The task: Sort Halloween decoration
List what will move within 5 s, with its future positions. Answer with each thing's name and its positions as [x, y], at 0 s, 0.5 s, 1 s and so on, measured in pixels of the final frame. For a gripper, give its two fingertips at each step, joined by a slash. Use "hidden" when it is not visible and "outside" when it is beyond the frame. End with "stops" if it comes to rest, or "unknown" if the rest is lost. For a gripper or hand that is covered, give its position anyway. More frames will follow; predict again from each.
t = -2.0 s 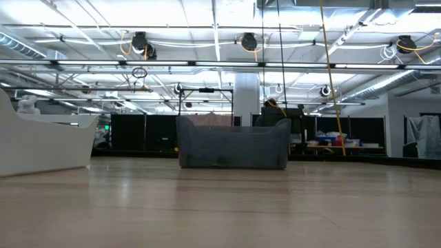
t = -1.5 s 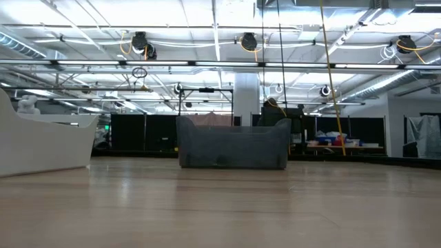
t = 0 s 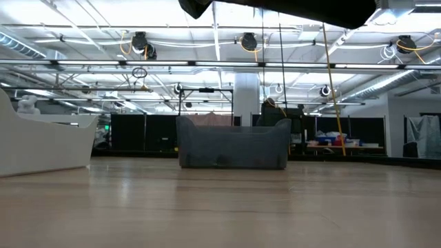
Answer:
robot's left gripper: [366, 5]/outside [367, 4]/outside outside outside outside [248, 32]/[254, 27] [228, 17]/[232, 6] [226, 21]/[230, 11] stops
robot's right gripper: outside outside outside outside [395, 20]/[395, 20] [336, 4]/[336, 4] outside outside outside stops

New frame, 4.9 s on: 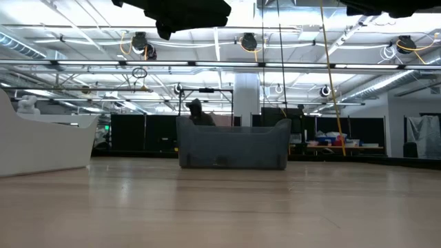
robot's left gripper: [226, 20]/[230, 10] [226, 20]/[230, 9] [225, 21]/[230, 9] [223, 13]/outside [223, 13]/outside [219, 16]/[224, 3] [191, 10]/outside [183, 16]/[185, 5] outside [165, 12]/[160, 4] [159, 31]/[159, 31]
robot's right gripper: outside outside outside outside/[372, 0] outside outside outside outside outside [431, 7]/[431, 7] [423, 33]/[423, 33]

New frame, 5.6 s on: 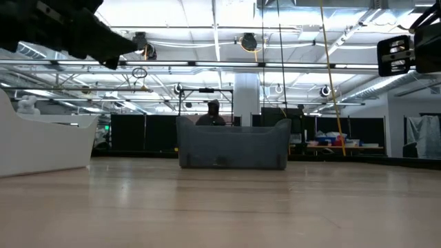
robot's left gripper: [138, 46]/[138, 46] [116, 46]/[116, 46] [105, 51]/[105, 51] [104, 57]/[104, 57] [103, 53]/[103, 53] [98, 53]/[98, 53] [99, 54]/[99, 54] [103, 59]/[103, 59] stops
robot's right gripper: [423, 46]/[423, 46] [427, 48]/[427, 48] [427, 54]/[427, 54] [428, 45]/[428, 45] [415, 63]/[415, 63] [393, 58]/[393, 58] [380, 66]/[380, 66] [370, 71]/[370, 71] [355, 79]/[355, 79] stops

